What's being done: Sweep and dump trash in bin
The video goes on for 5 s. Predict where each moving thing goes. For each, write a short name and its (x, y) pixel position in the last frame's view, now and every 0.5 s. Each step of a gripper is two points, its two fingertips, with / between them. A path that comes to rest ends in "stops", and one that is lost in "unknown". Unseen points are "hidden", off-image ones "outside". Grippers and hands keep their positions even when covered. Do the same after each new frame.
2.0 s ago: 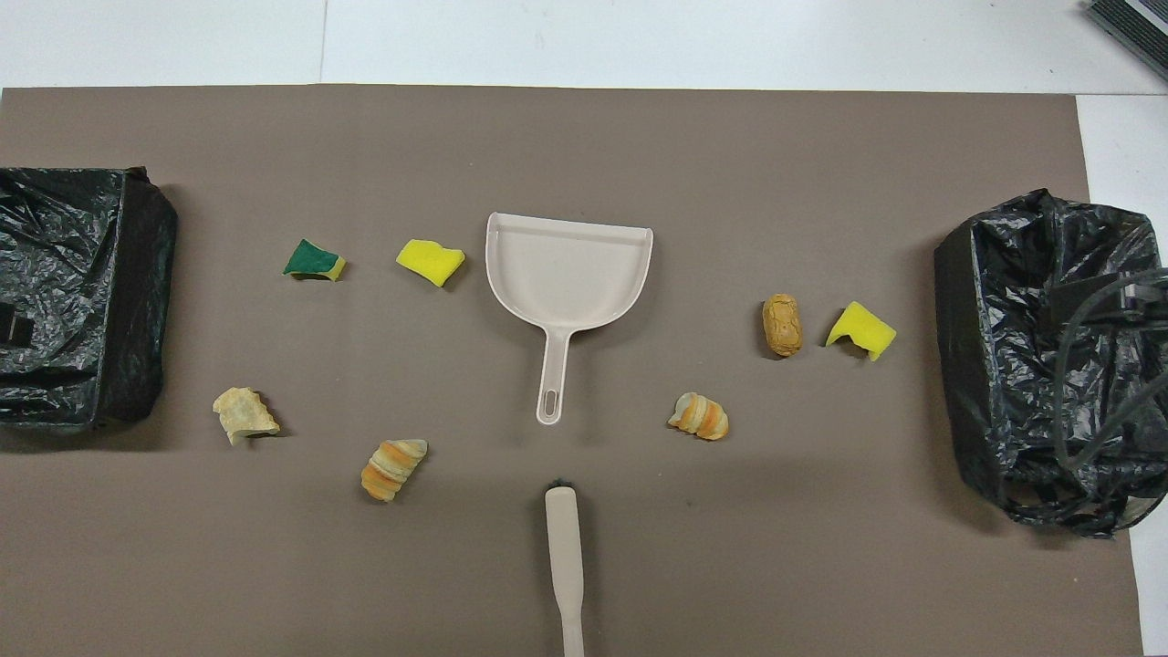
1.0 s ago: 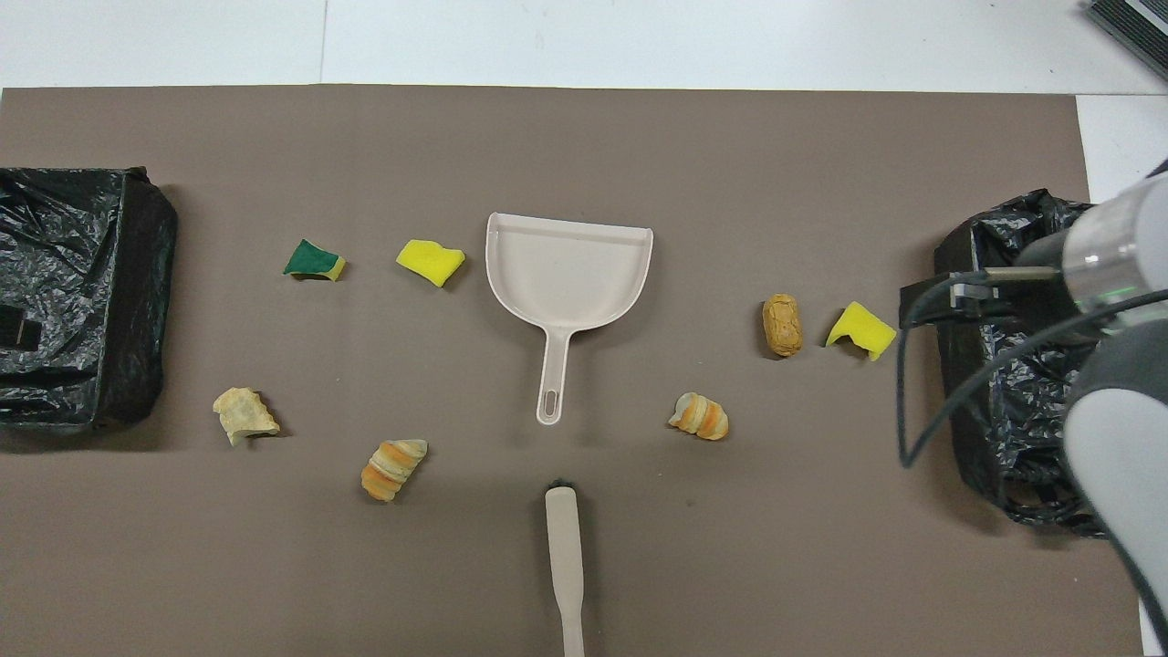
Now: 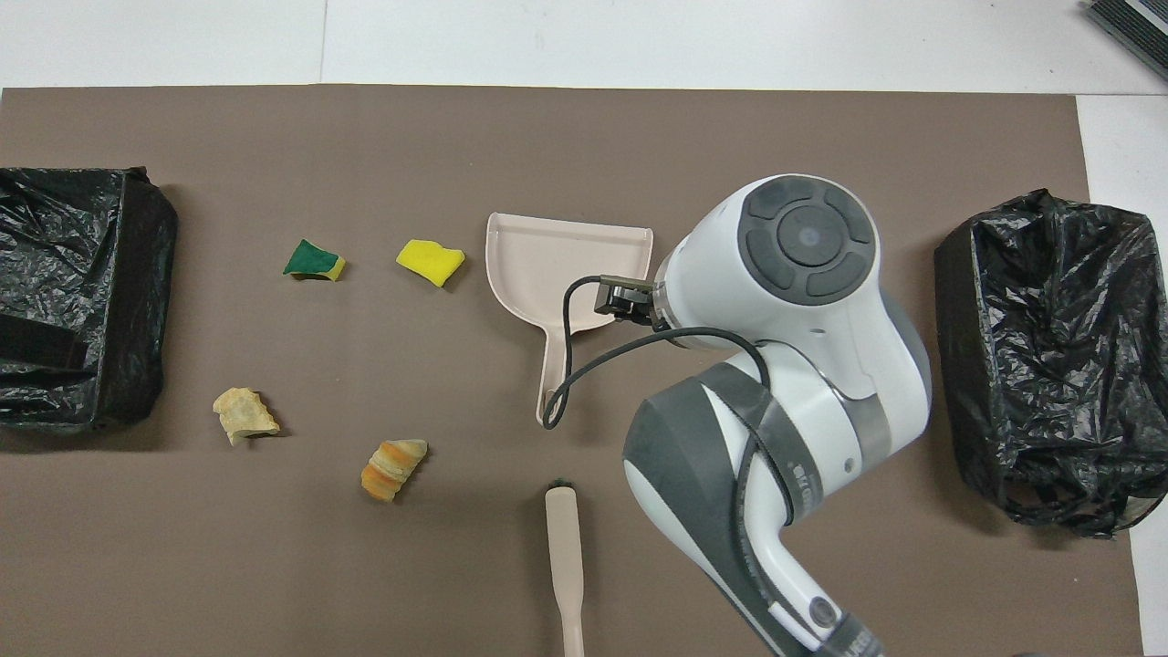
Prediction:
beige dustpan: (566, 292) (566, 292) (566, 292) (566, 292) (557, 292) (563, 271) (617, 245) (677, 246) (701, 284) (696, 320) (670, 338)
beige hand brush: (568, 588) (568, 588) (568, 588) (568, 588) (568, 588) (568, 588) (568, 588) (568, 588) (568, 588) (568, 588) (537, 550)
robot's left gripper: (69, 354)/outside (146, 392)/(36, 372) (269, 547)/(173, 517) (310, 594)/(216, 568) (349, 598)/(257, 581) (375, 593)/(285, 578) (433, 606)/(347, 590) (532, 639)/(450, 628) (593, 629)/(519, 627) (601, 653)/(549, 651) (573, 633)/(554, 634)
robot's right gripper: (703, 330)/(623, 312) (632, 355)/(560, 338) (594, 360)/(528, 349) (585, 359)/(537, 354) (575, 373)/(537, 373) (571, 368)/(548, 370) (685, 295)/(663, 308) (790, 280)/(777, 300) (818, 293)/(813, 316) (808, 314)/(806, 337) (782, 315)/(782, 339)

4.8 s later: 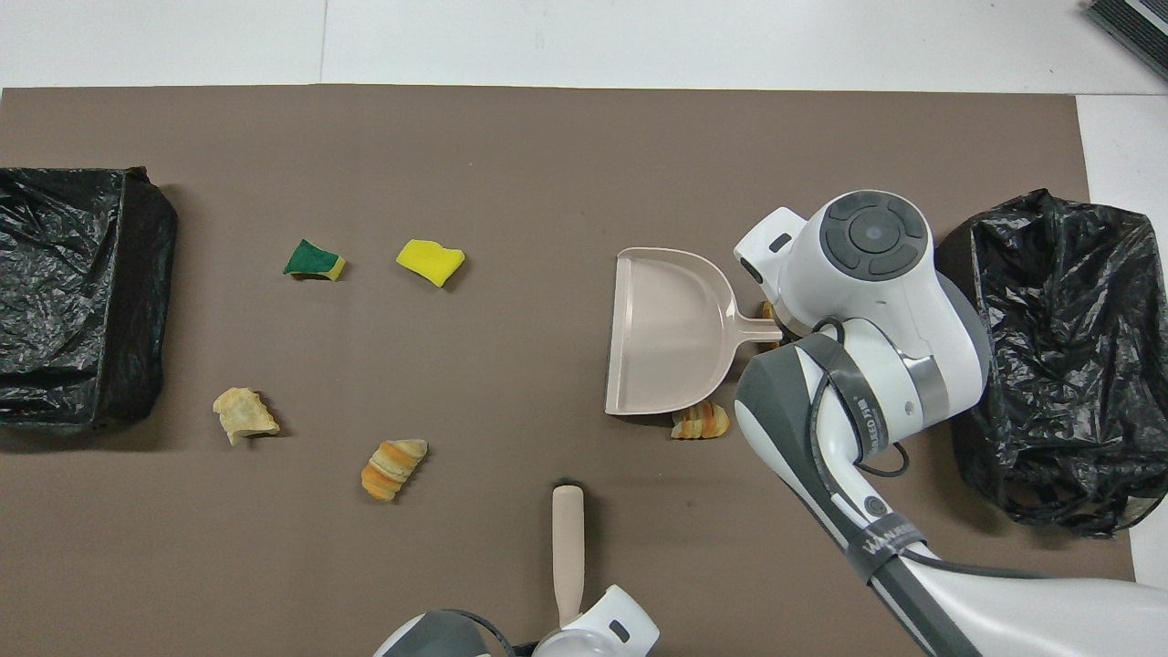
beige dustpan: (684, 332) (648, 346) (612, 358) (588, 365) stops
beige hand brush: (568, 588) (492, 494) (409, 399) (312, 305) (247, 230) (238, 236) (246, 262) (282, 325) (310, 342) (324, 286) (335, 258)
green and yellow sponge piece: (314, 261) (314, 261) (314, 261) (314, 261) (314, 261) (314, 261) (318, 270) (354, 331) (386, 353) (396, 297) (400, 269)
robot's left gripper: (581, 648)/(561, 648) (541, 586)/(521, 586) (403, 446)/(383, 442) (273, 343)/(256, 332) (212, 270)/(199, 254) (176, 256)/(167, 238) (198, 288)/(191, 271) (234, 355)/(228, 338) (250, 377)/(242, 359) (264, 315)/(256, 296) (286, 274)/(278, 256)
robot's right gripper: (788, 318)/(788, 342) (767, 315)/(768, 338) (706, 340)/(708, 364) (686, 345)/(687, 369) stops

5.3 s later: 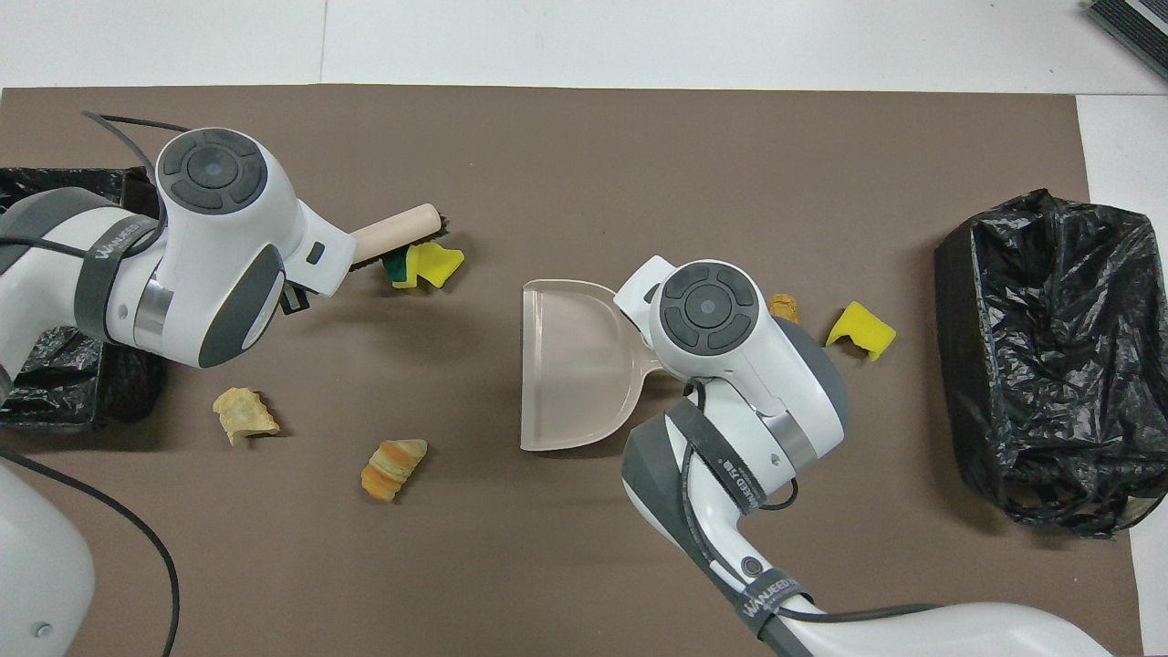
beige hand brush: (339, 254) (348, 299) (343, 360) (332, 373) (333, 361) (352, 341) (359, 426) (345, 468) (298, 417) (220, 419) (145, 460)
green and yellow sponge piece: (400, 266) (405, 303) (407, 373) (399, 385) (406, 368) (430, 342) (424, 389) (421, 426) stops
yellow sponge piece: (434, 263) (439, 290) (442, 359) (434, 370) (453, 351) (501, 324) (499, 298) stops
robot's left gripper: (291, 279)/(285, 261) (312, 316)/(306, 298) (281, 391)/(276, 372) (256, 407)/(250, 386) (262, 379)/(254, 358) (294, 364)/(287, 344) (299, 450)/(294, 430) (275, 502)/(271, 481) (216, 458)/(209, 435) (163, 482)/(145, 466) (119, 508)/(93, 503)

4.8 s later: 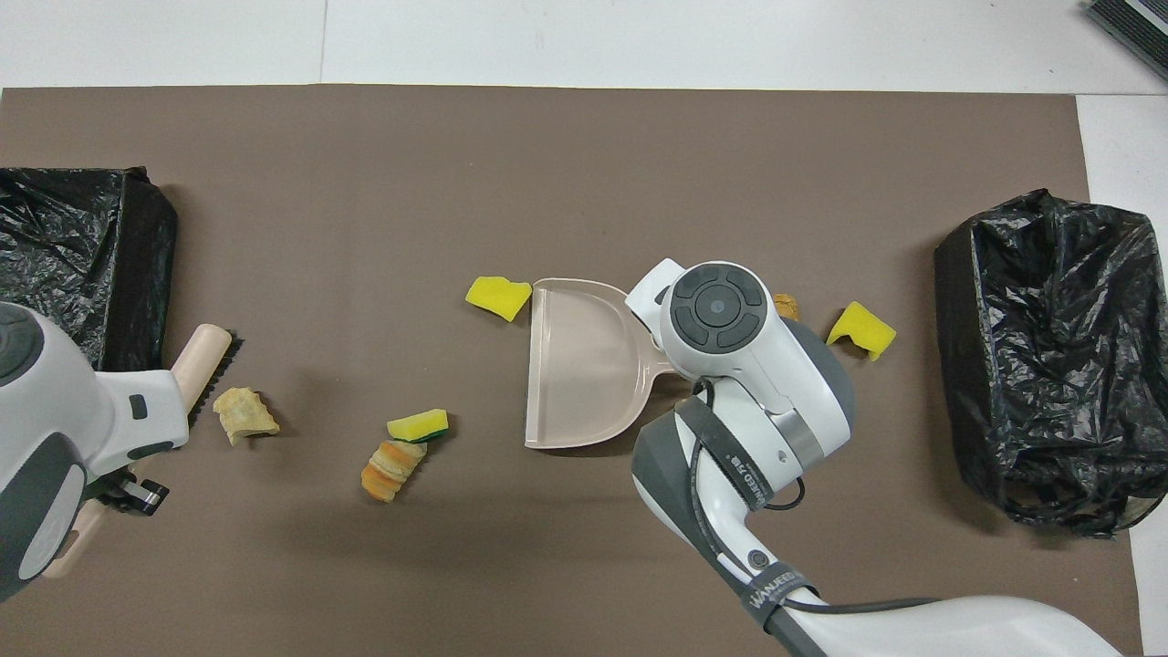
beige dustpan: (599, 363) (599, 366) (599, 368) (585, 385) (584, 389) (586, 388) (592, 381) (580, 365) stops
beige hand brush: (142, 449) (149, 476) (192, 486) (248, 481) (339, 469) (361, 470) (330, 532) (343, 516) (379, 489) (416, 459) (474, 463)
green and yellow sponge piece: (418, 427) (418, 427) (418, 427) (418, 427) (418, 427) (418, 427) (418, 427) (421, 424) (437, 405) (479, 384) (534, 378)
yellow sponge piece: (498, 296) (498, 296) (494, 299) (478, 308) (474, 310) (474, 310) (473, 310) (469, 310) (466, 310) (465, 310) (474, 314)
pale pastry chunk: (245, 414) (245, 414) (248, 413) (273, 402) (359, 388) (392, 385) (396, 387) (396, 387) (399, 385) (442, 363) (496, 354)
striped croissant piece: (392, 469) (392, 469) (392, 469) (392, 469) (392, 469) (392, 469) (392, 469) (397, 466) (423, 449) (461, 426) (516, 414)
robot's left gripper: (121, 500)/(98, 490) (142, 526)/(116, 526) (199, 536)/(175, 539) (263, 528)/(240, 533) (368, 513)/(348, 516) (372, 514)/(350, 517) (345, 574)/(323, 582) (376, 551)/(357, 562) (410, 521)/(392, 530) (435, 491)/(415, 495) (483, 502)/(464, 503)
robot's right gripper: (702, 349)/(703, 372) (702, 350)/(703, 373) (702, 349)/(704, 372) (685, 360)/(688, 384) (687, 362)/(690, 386) (690, 361)/(693, 384) (697, 350)/(701, 373) (678, 332)/(682, 355) stops

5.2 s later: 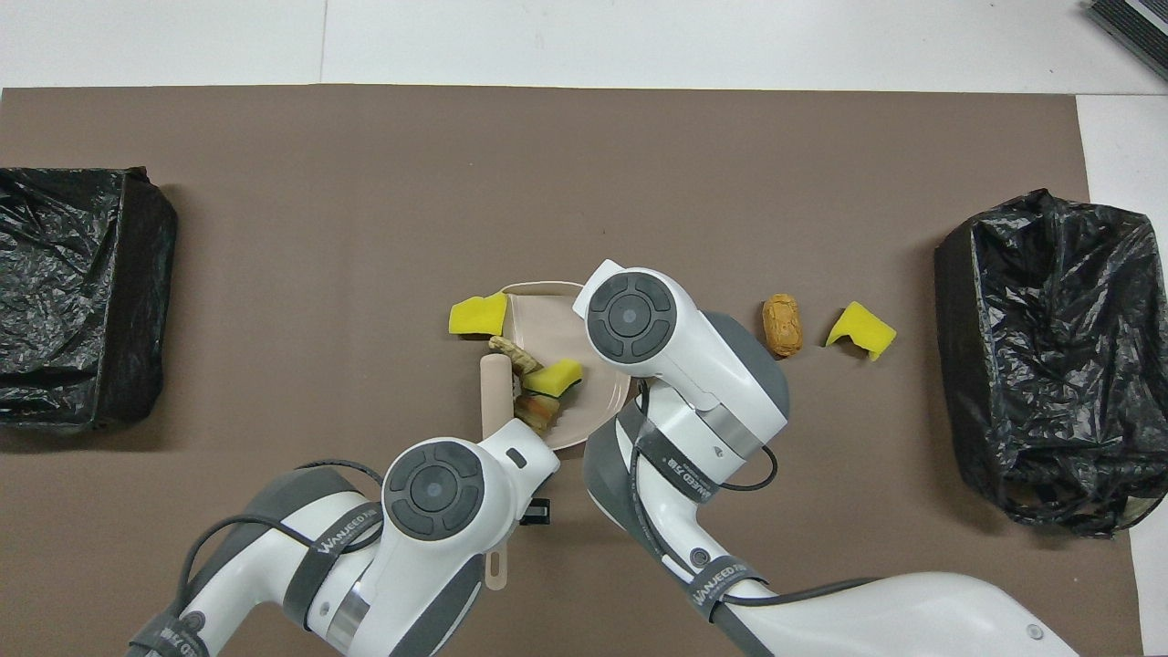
beige dustpan: (575, 365) (580, 363) (580, 363) (580, 363) (580, 363) (582, 363) (586, 361) (606, 342) (651, 306) (748, 277) (914, 270)
beige hand brush: (496, 469) (515, 442) (433, 376) (388, 325) (402, 343) (440, 388) (480, 416) (473, 427) (468, 455) (532, 520) (566, 591)
green and yellow sponge piece: (553, 378) (591, 378) (597, 378) (597, 378) (597, 378) (599, 377) (607, 376) (626, 361) (670, 328) (768, 300) (928, 296)
yellow sponge piece: (478, 316) (478, 316) (478, 316) (478, 316) (487, 322) (515, 333) (552, 332) (571, 315) (614, 276) (706, 245) (863, 235)
pale pastry chunk: (513, 354) (558, 338) (566, 336) (566, 336) (566, 336) (573, 334) (592, 328) (616, 310) (660, 275) (756, 246) (915, 240)
striped croissant piece: (535, 412) (560, 408) (564, 407) (564, 407) (564, 407) (565, 406) (568, 405) (588, 389) (631, 356) (725, 329) (883, 324)
robot's left gripper: (511, 512)/(491, 512) (546, 499)/(526, 499) (436, 422)/(416, 420) (368, 366)/(351, 358) (386, 383)/(371, 374) (437, 445)/(420, 437) (482, 462)/(463, 457) (477, 478)/(457, 476) (471, 494)/(450, 495) (541, 559)/(520, 561) outside
robot's right gripper: (675, 332)/(679, 355) (680, 330)/(683, 353) (681, 330)/(684, 353) (681, 330)/(684, 353) (681, 330)/(684, 353) (681, 330)/(684, 353) (688, 330)/(691, 353) (707, 320)/(710, 343) (757, 283)/(759, 307) (860, 250)/(863, 276) (1036, 244)/(1039, 271)

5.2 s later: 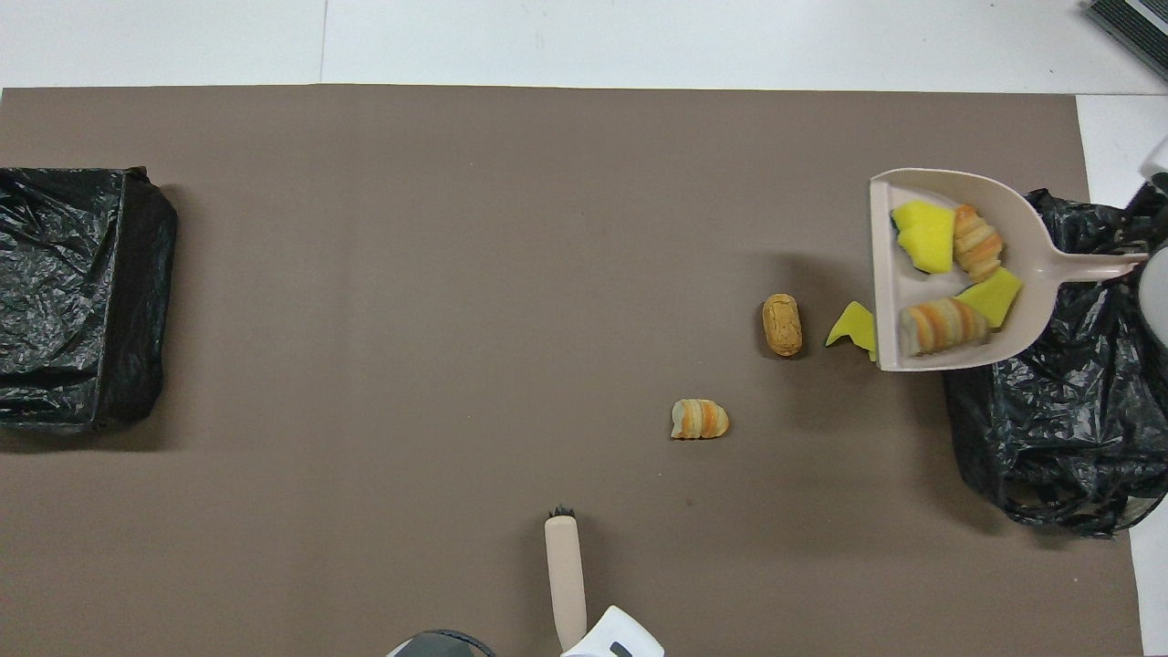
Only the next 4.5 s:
beige dustpan: (978, 270) (1056, 290) (1146, 337) (1141, 349) (1156, 354) (1132, 345) (1062, 313) (832, 254) (750, 250) (629, 291)
green and yellow sponge piece: (989, 297) (1066, 319) (1156, 363) (1118, 364) (1038, 355) (1035, 360) hidden hidden hidden (1040, 361)
yellow sponge piece: (923, 235) (1004, 254) (1096, 297) (1060, 313) (1006, 328) (1006, 328) hidden hidden hidden (1006, 328)
pale pastry chunk: (976, 241) (1055, 260) (1150, 299) (1112, 312) (1035, 316) (1035, 316) hidden hidden (1035, 316) (1035, 316)
striped croissant piece: (944, 325) (1022, 344) (1118, 383) (1085, 388) (1038, 388) (1038, 391) hidden hidden (1038, 391) (1038, 391)
robot's left gripper: outside outside outside outside (597, 603)/(524, 607) (497, 497)/(418, 496) (399, 445)/(316, 436) (256, 392)/(164, 375) (169, 345)/(70, 328) (148, 301)/(46, 284)
robot's right gripper: (1103, 252)/(1106, 279) outside outside outside outside outside (1116, 294)/(1109, 322) (924, 319)/(906, 339) (769, 359)/(745, 367) (635, 394)/(611, 396)

